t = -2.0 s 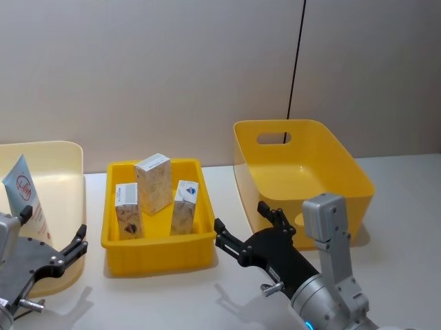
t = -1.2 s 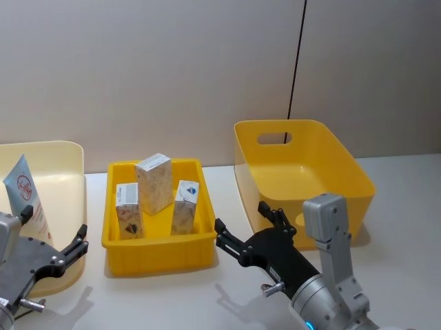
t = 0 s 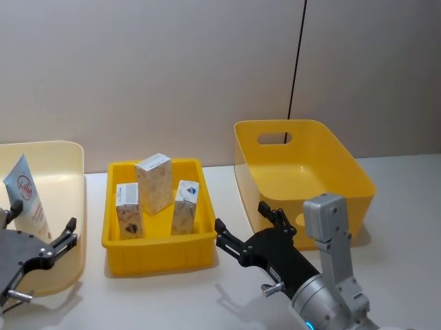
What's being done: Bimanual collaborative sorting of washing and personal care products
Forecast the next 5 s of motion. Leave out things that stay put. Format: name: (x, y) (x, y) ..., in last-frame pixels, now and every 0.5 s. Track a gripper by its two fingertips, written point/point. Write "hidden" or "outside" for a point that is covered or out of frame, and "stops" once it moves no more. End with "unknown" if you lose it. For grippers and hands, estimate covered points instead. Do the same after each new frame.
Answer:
blue and white cosmetic tube: (30, 209) (30, 209) (30, 209) (31, 208) (34, 208) (33, 208) (30, 207) (22, 206) (22, 195) (35, 181) (52, 169)
robot's left gripper: (17, 200)/(69, 217) (3, 197)/(56, 211) outside/(48, 208) outside/(37, 201) (4, 191)/(52, 198) (3, 190)/(52, 195) outside/(40, 197) (5, 195)/(25, 197) (12, 183)/(27, 184) (18, 153)/(32, 155) (45, 142)/(57, 147)

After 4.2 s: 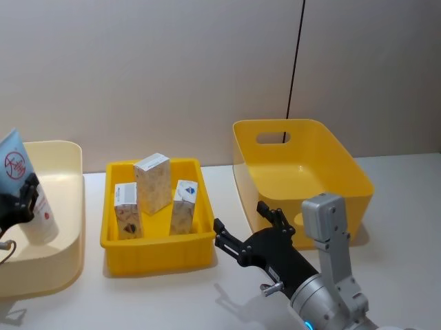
blue and white cosmetic tube: (24, 188) (42, 176) (59, 169) (77, 184) (95, 199) (104, 206) (105, 207) (105, 208) (105, 208) (108, 208) (110, 208)
robot's left gripper: (15, 171)/(29, 172) (24, 145)/(37, 148) (63, 149)/(74, 155) (95, 173)/(105, 181) (104, 181)/(114, 190) (107, 184)/(117, 192) stops
robot's right gripper: (217, 224)/(260, 206) (217, 224)/(260, 206) (217, 224)/(260, 206) (217, 224)/(260, 206) (215, 225)/(257, 206) (194, 227)/(234, 204) (150, 240)/(188, 210) (118, 254)/(156, 220) (94, 256)/(133, 220) (87, 251)/(119, 221) (84, 248)/(112, 223)

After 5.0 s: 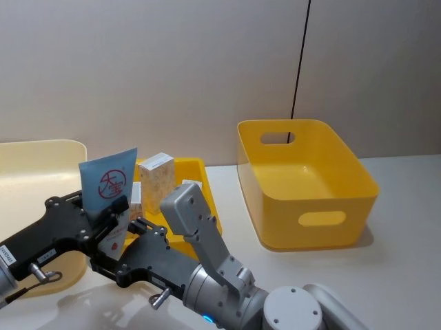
blue and white cosmetic tube: (110, 208) (110, 209) (130, 198) (182, 170) (232, 143) (273, 124) (309, 113) (316, 129) (315, 140) hidden hidden
robot's left gripper: (108, 184)/(119, 194) (101, 177)/(128, 200) (97, 175)/(131, 204) stops
robot's right gripper: (84, 248)/(112, 223) (85, 247)/(109, 224) (104, 236)/(125, 218) (156, 210)/(177, 195) (217, 157)/(239, 145) (264, 118)/(288, 110) (293, 131)/(316, 124) (304, 148)/(328, 142) (303, 159)/(326, 153) (293, 166)/(329, 155) (288, 169)/(331, 156)

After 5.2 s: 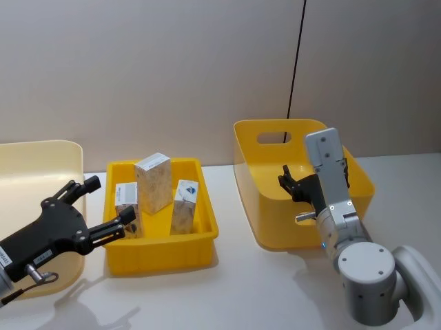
robot's left gripper: (97, 175)/(131, 204) (97, 175)/(131, 204) (97, 175)/(131, 204) (91, 180)/(128, 207) (77, 189)/(118, 214) (57, 198)/(104, 220) (34, 204)/(85, 223) (27, 205)/(80, 224) stops
robot's right gripper: (288, 169)/(331, 156) (288, 158)/(333, 145) (295, 131)/(343, 120) (297, 116)/(349, 105) (260, 160)/(307, 147) (222, 216)/(264, 199) (217, 224)/(260, 206) (215, 219)/(257, 200) (203, 209)/(244, 191) (186, 206)/(227, 190) (171, 203)/(211, 189)

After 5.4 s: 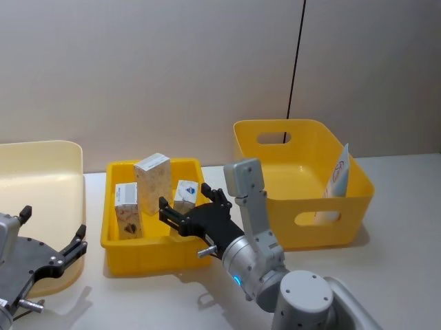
small patterned carton with blue logo: (184, 208) (184, 208) (184, 208) (184, 206) (183, 198) (190, 169) (214, 124) (257, 117) (288, 124) (301, 140) (294, 165)
robot's right gripper: (163, 202)/(203, 187) (162, 202)/(202, 189) (165, 201)/(202, 190) (174, 199)/(194, 193) (173, 191)/(191, 185) (175, 161)/(194, 155) (203, 119)/(223, 114) (250, 112)/(272, 108) (280, 117)/(302, 114) (295, 135)/(318, 133) (293, 151)/(314, 148)

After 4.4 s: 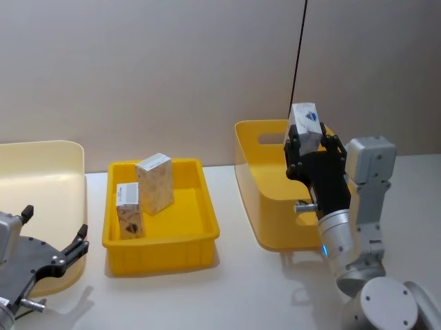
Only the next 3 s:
small patterned carton with blue logo: (302, 135) (295, 160) (288, 184) (279, 199) (285, 199) stops
robot's right gripper: (294, 131)/(317, 129) (294, 148)/(315, 146) (287, 157)/(314, 153) (277, 161)/(323, 155) (271, 154)/(317, 147) (259, 143)/(306, 134) (244, 172)/(288, 160)

